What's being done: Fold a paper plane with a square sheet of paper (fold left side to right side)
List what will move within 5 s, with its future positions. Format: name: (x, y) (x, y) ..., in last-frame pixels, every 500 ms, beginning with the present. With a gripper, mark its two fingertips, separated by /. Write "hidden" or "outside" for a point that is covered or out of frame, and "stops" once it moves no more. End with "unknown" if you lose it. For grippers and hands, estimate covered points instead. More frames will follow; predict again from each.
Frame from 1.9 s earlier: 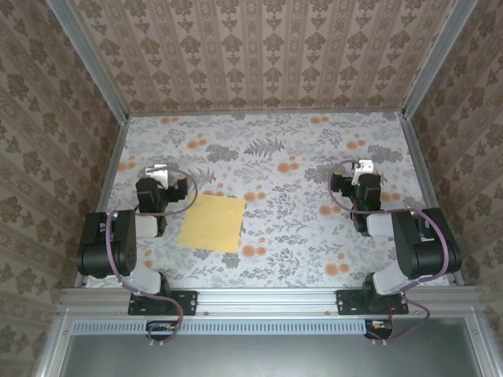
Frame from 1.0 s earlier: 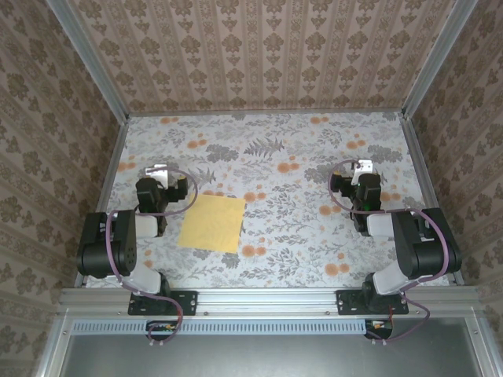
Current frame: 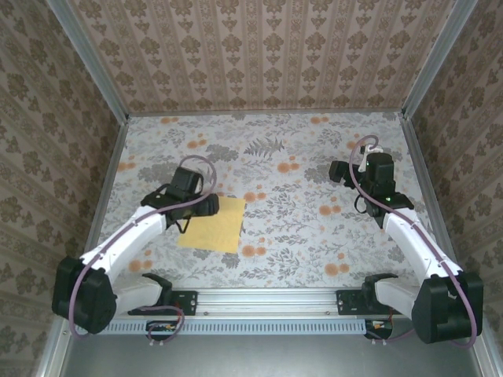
yellow paper sheet: (212, 223) (212, 223) (231, 212) (249, 200) (249, 200) (249, 200) (249, 200) (250, 200) (257, 188) (265, 173) (268, 175)
robot's left gripper: (191, 204)/(212, 203) (210, 228)/(221, 228) (222, 220)/(231, 220) (248, 205)/(257, 206) (225, 194)/(233, 192) (223, 207)/(230, 205) (227, 210)/(233, 208) (229, 209)/(234, 208) (219, 192)/(229, 189) (215, 156)/(224, 157) (237, 143)/(241, 154)
robot's right gripper: (336, 165)/(363, 170) (333, 168)/(360, 173) (332, 168)/(359, 173) (326, 171)/(352, 176) (288, 169)/(313, 171) (262, 180)/(287, 180) (260, 187)/(285, 186) (254, 193)/(274, 191) (255, 191)/(261, 191) (268, 163)/(271, 162) (268, 166)/(269, 164)

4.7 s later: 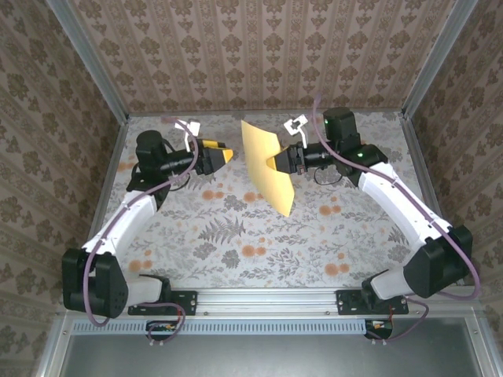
yellow paper sheet: (268, 167) (269, 180) (269, 193) (270, 203) (271, 207) (272, 211) (273, 213) stops
robot's left gripper: (224, 146)/(231, 152) (242, 148)/(243, 153) (247, 165)/(247, 165) (248, 195)/(248, 195) (244, 201)/(246, 200) (258, 196)/(265, 192) (266, 197)/(270, 194) (267, 196)/(269, 195) (259, 200)/(266, 197) (258, 209)/(268, 205) (260, 210)/(269, 208)
robot's right gripper: (267, 163)/(269, 162) (269, 165)/(270, 162) (286, 158)/(302, 154) (290, 190)/(296, 191) (282, 206)/(285, 207) (281, 206)/(285, 206) (282, 191)/(292, 193) (272, 199)/(280, 204) (278, 205)/(278, 205) (285, 210)/(285, 210) (287, 203)/(294, 206)

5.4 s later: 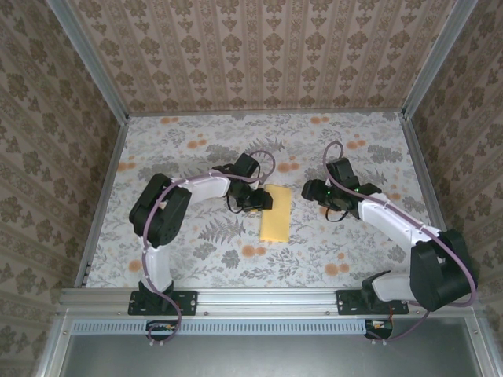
robot's left gripper: (260, 210)/(269, 209) (260, 210)/(270, 210) (261, 211)/(271, 210) (261, 211)/(271, 211) (260, 211)/(271, 211) (261, 211)/(271, 210) (261, 211)/(271, 210) (260, 211)/(271, 210) (260, 211)/(271, 210) (259, 211)/(271, 210) (275, 212)/(277, 212)
robot's right gripper: (306, 192)/(321, 198) (306, 193)/(322, 200) (305, 195)/(320, 201) (300, 197)/(313, 202) (293, 205)/(303, 209) (292, 205)/(301, 209) (293, 205)/(300, 208) (285, 209)/(289, 211) stops

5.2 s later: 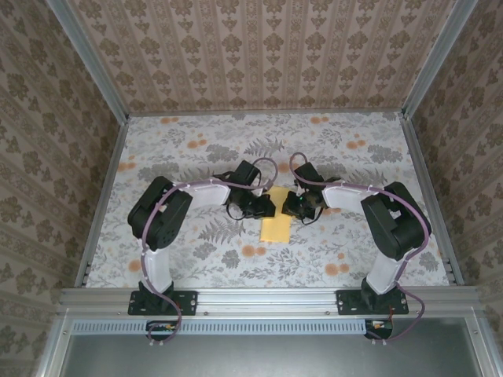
robot's left gripper: (273, 217)/(274, 217) (267, 220)/(267, 220) (265, 215)/(266, 215) (272, 219)/(273, 219) (272, 220)/(272, 219) (272, 220)/(272, 220) (271, 222)/(272, 222) (268, 239)/(268, 239) (265, 227)/(266, 227) (271, 215)/(273, 215) (271, 223)/(272, 223)
robot's right gripper: (285, 214)/(288, 215) (285, 213)/(288, 215) (285, 213)/(288, 215) (285, 213)/(288, 214) (282, 199)/(285, 200) (272, 195)/(275, 196) stops

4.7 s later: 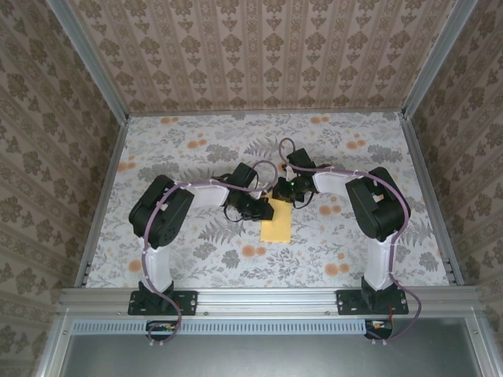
robot's left gripper: (272, 220)/(273, 220) (271, 223)/(272, 223) (272, 223)/(273, 223) (272, 223)/(274, 222) (272, 211)/(275, 211) (271, 210)/(273, 210) (269, 202)/(271, 202) (271, 192)/(272, 192) (270, 184)/(271, 183) (249, 173)/(252, 172) (271, 202)/(273, 202)
robot's right gripper: (274, 198)/(276, 198) (277, 189)/(282, 190) (285, 225)/(287, 225) (286, 233)/(288, 233) (286, 232)/(288, 233) (287, 232)/(288, 233) (287, 233)/(289, 233) (288, 233)/(289, 233) (288, 233)/(289, 233) (288, 226)/(296, 227) (297, 200)/(312, 206)

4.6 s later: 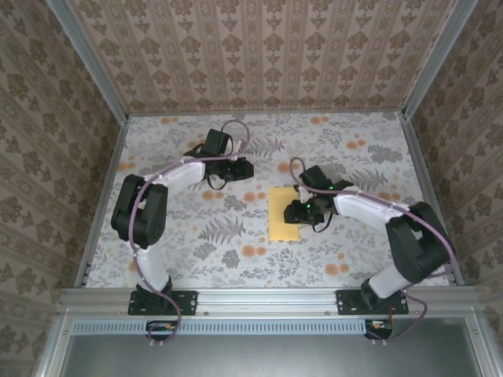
robot's left gripper: (251, 175)/(253, 175) (271, 204)/(273, 204) (272, 206)/(274, 205) (272, 206)/(274, 205) (266, 196)/(278, 200) (279, 231)/(294, 245) (282, 223)/(296, 238) (289, 234)/(289, 234) (281, 220)/(281, 220) (272, 218)/(272, 218) (269, 217)/(269, 217)
robot's right gripper: (287, 221)/(298, 221) (296, 201)/(311, 208) (294, 219)/(306, 225) (288, 219)/(297, 225) (287, 201)/(292, 205) (287, 196)/(292, 200) (288, 197)/(292, 200) (289, 198)/(294, 201) (298, 183)/(308, 188) (296, 226)/(298, 226) (293, 233)/(295, 233)

